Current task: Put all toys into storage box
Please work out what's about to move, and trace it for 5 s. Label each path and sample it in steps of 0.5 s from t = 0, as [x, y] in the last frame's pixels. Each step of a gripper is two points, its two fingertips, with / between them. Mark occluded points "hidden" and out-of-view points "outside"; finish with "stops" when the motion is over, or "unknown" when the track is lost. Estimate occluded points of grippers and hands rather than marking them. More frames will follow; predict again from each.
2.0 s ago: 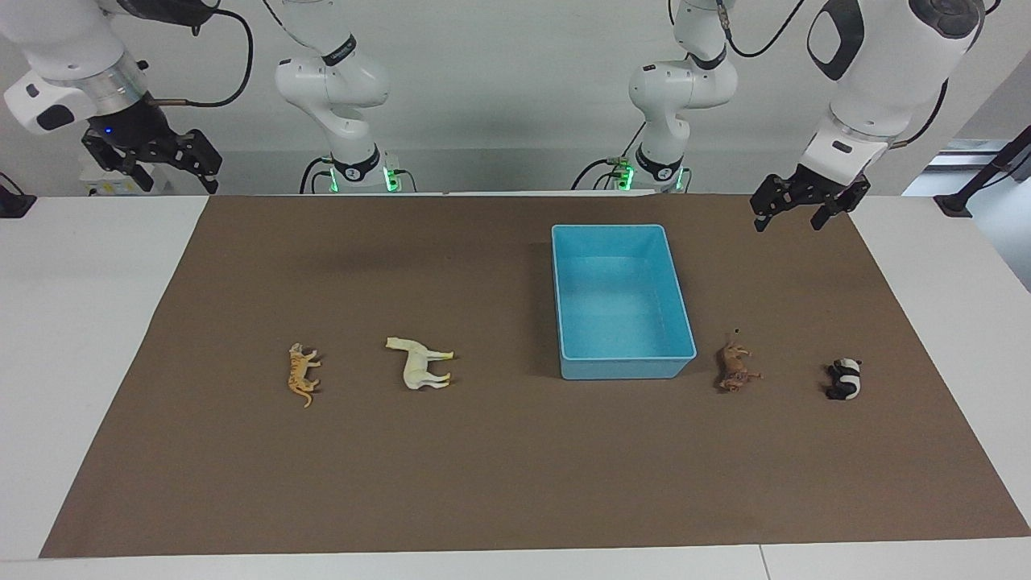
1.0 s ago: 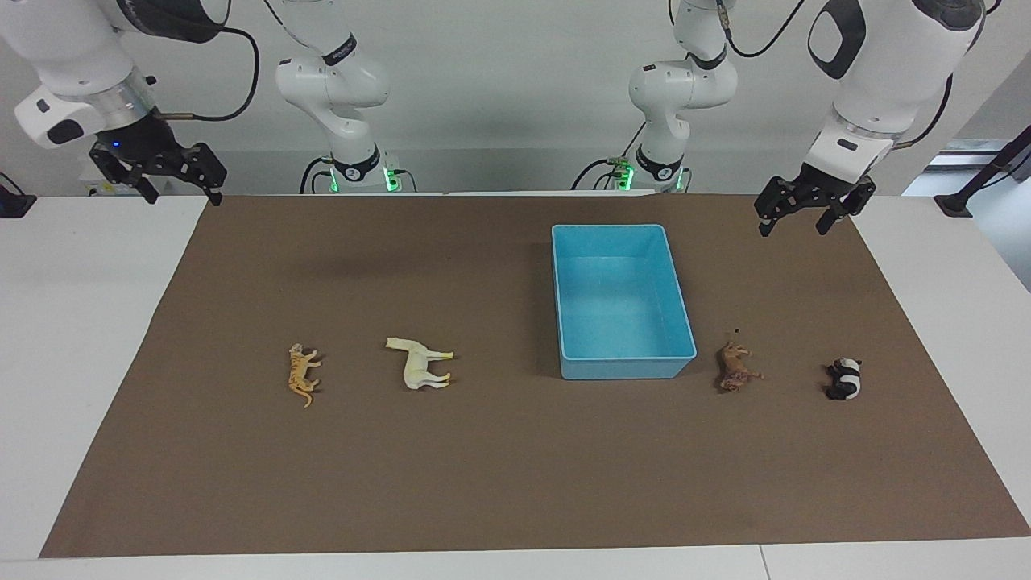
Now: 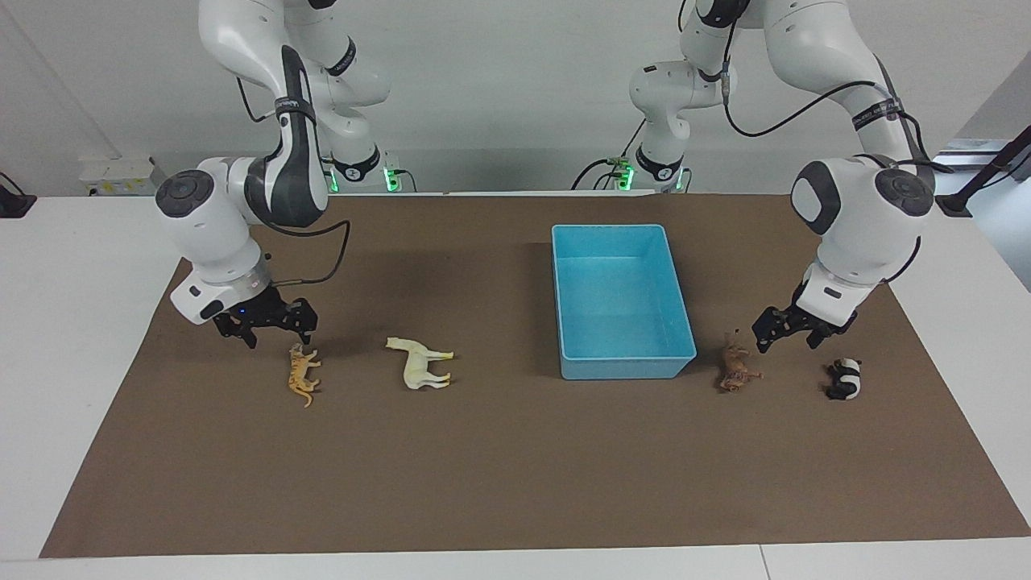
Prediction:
orange toy tiger: [301, 372] [301, 372] [301, 372] [300, 374] [295, 378] [281, 362] [252, 283] [281, 240] [449, 238] [571, 268] [608, 298]
brown toy lion: [736, 367] [736, 367] [736, 367] [739, 368] [753, 369] [780, 348] [661, 311] [637, 312] stops
robot's left gripper: [766, 347]/[813, 343] [735, 352]/[779, 349] [721, 365]/[763, 362] [709, 365]/[745, 364] [735, 365]/[750, 364] [768, 336]/[784, 333] [643, 303]/[659, 299] [626, 291]/[663, 284] [746, 307]/[794, 302] [832, 357]/[882, 354] [837, 387]/[886, 383]
robot's right gripper: [253, 344]/[303, 341] [266, 367]/[314, 364] [272, 377]/[319, 373] [276, 379]/[319, 376] [287, 381]/[305, 380] [271, 365]/[290, 364] [243, 280]/[264, 277] [265, 238]/[287, 236] [417, 227]/[437, 227] [571, 267]/[589, 267] [603, 302]/[629, 304]

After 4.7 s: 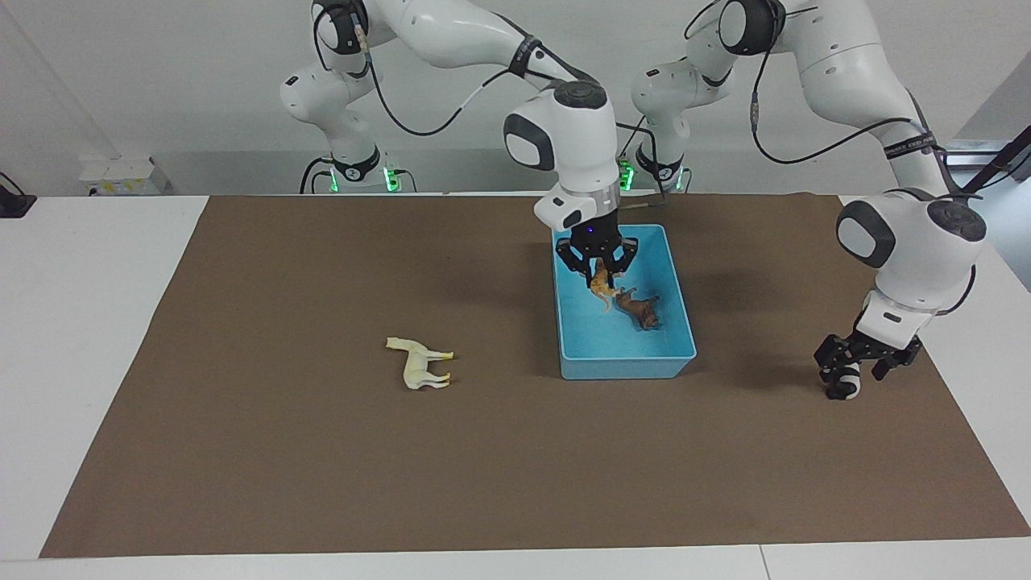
orange toy tiger: [603, 285] [611, 304] [619, 322] stops
cream toy horse: [420, 364] [420, 364] [420, 364] [420, 364] [420, 364] [420, 364] [418, 366] [412, 363] [448, 322] [539, 254] [569, 290]
black and white toy panda: [844, 379] [844, 379] [844, 379] [840, 382] [848, 381] [764, 338] [676, 305] [632, 301] [625, 303] stops
robot's left gripper: [830, 378]/[878, 375] [842, 388]/[891, 385] [828, 388]/[875, 384] [824, 387]/[859, 385] [840, 385]/[863, 383] [781, 336]/[802, 329] [651, 302]/[670, 293] [622, 301]/[644, 289] [647, 303]/[683, 286] [743, 276]/[787, 264] [758, 244]/[807, 239]
robot's right gripper: [591, 286]/[609, 287] [591, 294]/[629, 299] [492, 294]/[543, 308] [408, 351]/[455, 364] [394, 363]/[439, 371] [387, 366]/[433, 370] [387, 370]/[432, 370] [395, 374]/[416, 374] [394, 325]/[418, 326] [523, 259]/[549, 258] [625, 284]/[648, 282]

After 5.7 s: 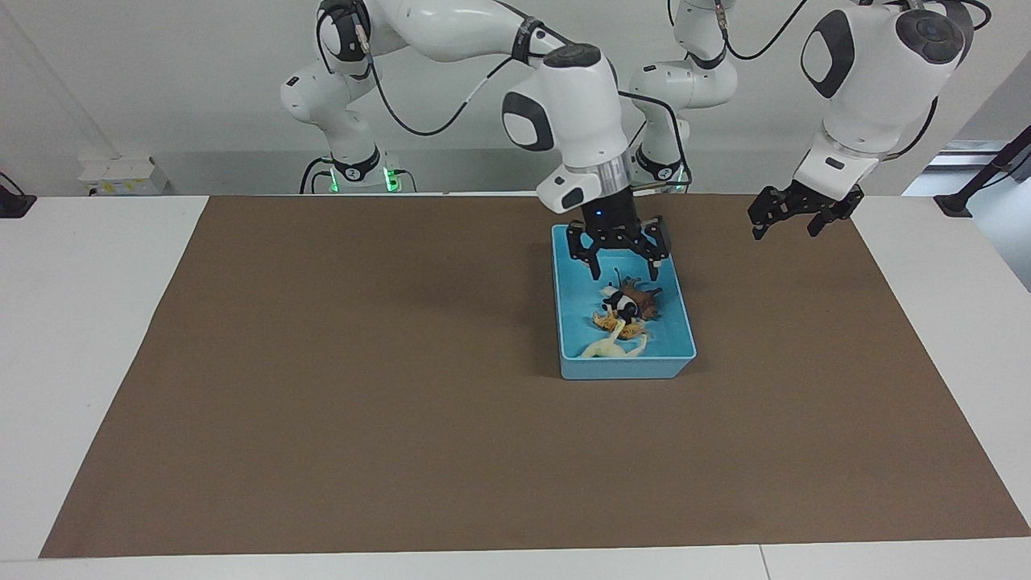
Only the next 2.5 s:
robot's right gripper: [598, 278]/[651, 278] [379, 295]/[440, 296] [222, 297]/[282, 296] [151, 215]/[212, 213] [151, 182]/[212, 182] [150, 192]/[212, 194]

